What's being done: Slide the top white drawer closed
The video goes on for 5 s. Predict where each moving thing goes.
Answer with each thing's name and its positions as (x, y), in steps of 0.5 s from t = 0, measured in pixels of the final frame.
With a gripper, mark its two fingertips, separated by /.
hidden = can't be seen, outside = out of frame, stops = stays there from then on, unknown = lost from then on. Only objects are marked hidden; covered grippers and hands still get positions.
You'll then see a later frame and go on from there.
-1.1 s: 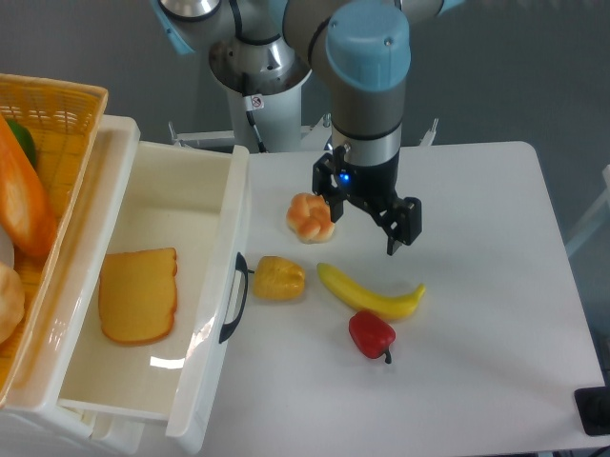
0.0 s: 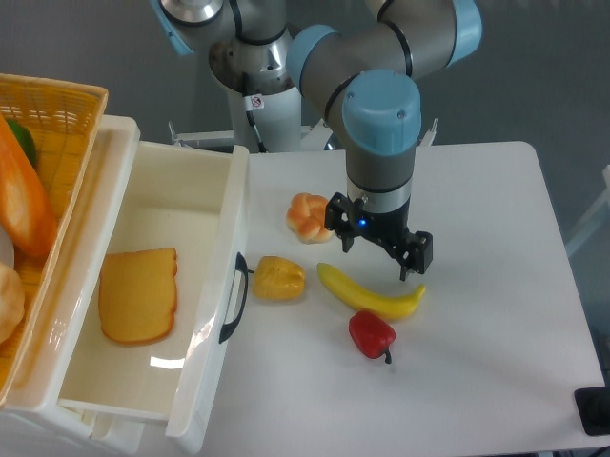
top white drawer with black handle: (155, 293) (155, 293) (155, 293) (155, 293) (155, 293) (155, 293) (151, 293) (148, 292) (131, 290) (110, 287) (95, 285)
slice of toast: (138, 295) (138, 295) (138, 295) (138, 295) (138, 295) (138, 295) (135, 295) (132, 294) (116, 292) (97, 289) (81, 287)
gripper: (402, 273)/(349, 248) (404, 276)/(351, 255) (391, 290)/(335, 278) (360, 306)/(306, 296) (337, 317)/(283, 309) (323, 322)/(269, 313) (311, 325)/(257, 315) (307, 326)/(253, 315) (292, 326)/(236, 313) (272, 326)/(216, 310) (256, 325)/(200, 307)

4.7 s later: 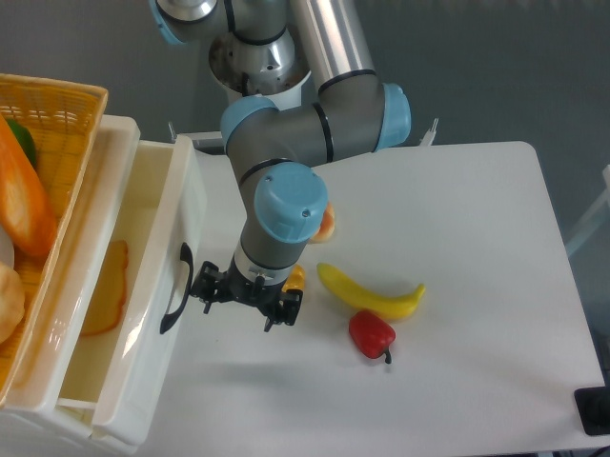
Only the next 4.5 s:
top white drawer with black handle: (102, 286) (89, 284) (76, 283) (69, 281) stops
slice of toast: (89, 288) (75, 286) (65, 285) hidden hidden hidden hidden hidden hidden hidden
gripper: (264, 325)/(209, 308) (248, 326)/(193, 307) (237, 328)/(182, 307) (231, 329)/(176, 307) (227, 329)/(172, 307) (226, 329)/(171, 307) (230, 330)/(175, 308) (317, 323)/(263, 298) (403, 270)/(350, 243) (447, 222)/(397, 193)

